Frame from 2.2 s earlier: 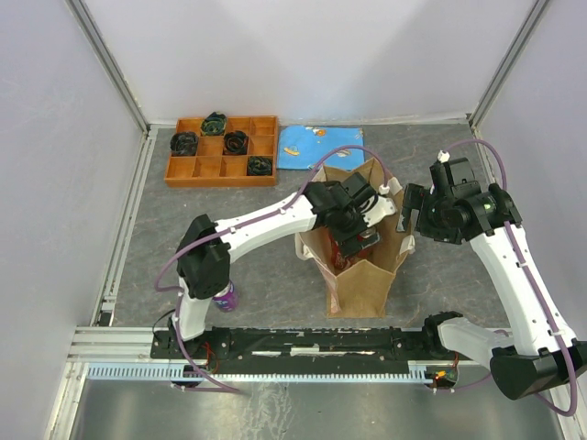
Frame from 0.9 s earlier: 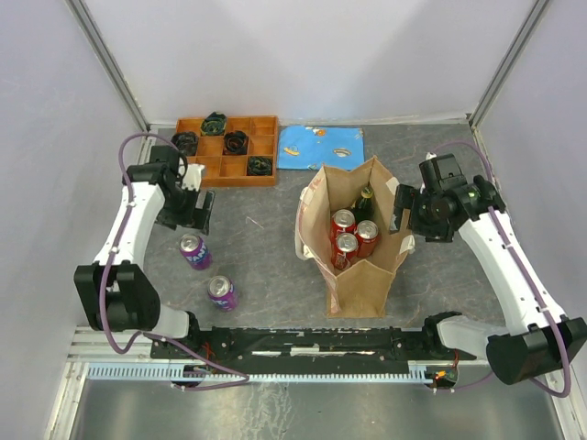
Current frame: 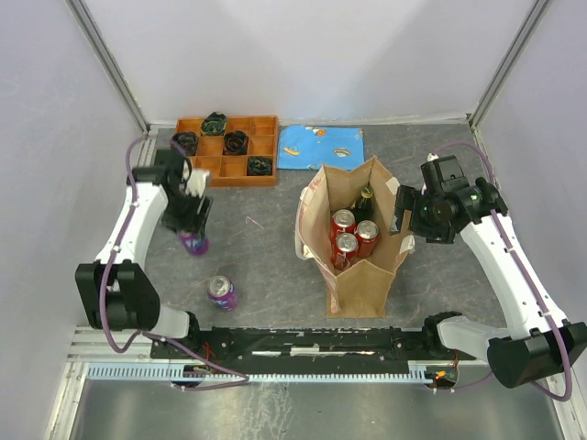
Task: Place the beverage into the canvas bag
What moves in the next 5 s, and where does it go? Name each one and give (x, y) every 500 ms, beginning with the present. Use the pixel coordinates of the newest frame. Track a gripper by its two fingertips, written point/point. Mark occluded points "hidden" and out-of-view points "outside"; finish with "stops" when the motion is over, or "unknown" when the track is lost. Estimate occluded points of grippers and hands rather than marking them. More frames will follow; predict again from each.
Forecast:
purple soda can: (193, 239) (318, 152) (374, 238) hidden hidden hidden hidden hidden (365, 276) stops
robot's left gripper: (181, 231)/(203, 237) (311, 127)/(329, 146) (363, 222)/(370, 246) (368, 250)/(372, 273) (361, 264)/(363, 286) (362, 268)/(364, 289) (366, 263)/(368, 292) (374, 248)/(376, 281) (298, 160)/(320, 183) (209, 244)/(228, 270) (210, 274)/(224, 301)
robot's right gripper: (392, 232)/(426, 239) (402, 222)/(437, 231) (456, 212)/(497, 229) (468, 230)/(509, 249) (469, 235)/(510, 254) (469, 236)/(510, 256) (469, 235)/(510, 255) (468, 235)/(510, 255) (464, 238)/(505, 257) (449, 236)/(488, 253) (445, 236)/(484, 253)

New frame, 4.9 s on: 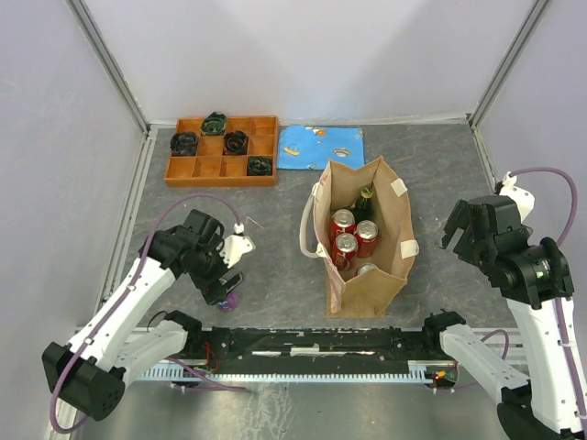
purple soda can: (222, 293) (228, 273) (280, 168) (367, 250) hidden hidden hidden hidden hidden hidden (349, 280)
robot's left gripper: (209, 272)/(224, 298) (215, 277)/(224, 295) (266, 131)/(283, 149) (357, 230)/(360, 256) (346, 255)/(347, 280) (345, 268)/(344, 292) (347, 273)/(346, 296) (345, 275)/(344, 297) (343, 271)/(343, 302) (354, 256)/(354, 289) (349, 205)/(361, 237)
robot's right gripper: (445, 235)/(483, 252) (446, 237)/(484, 254) (445, 236)/(483, 252) (449, 246)/(487, 264) (451, 254)/(489, 273) (452, 258)/(490, 277) (454, 260)/(492, 279) (456, 261)/(495, 281) (457, 262)/(496, 282) (456, 259)/(495, 279) (456, 250)/(494, 270)

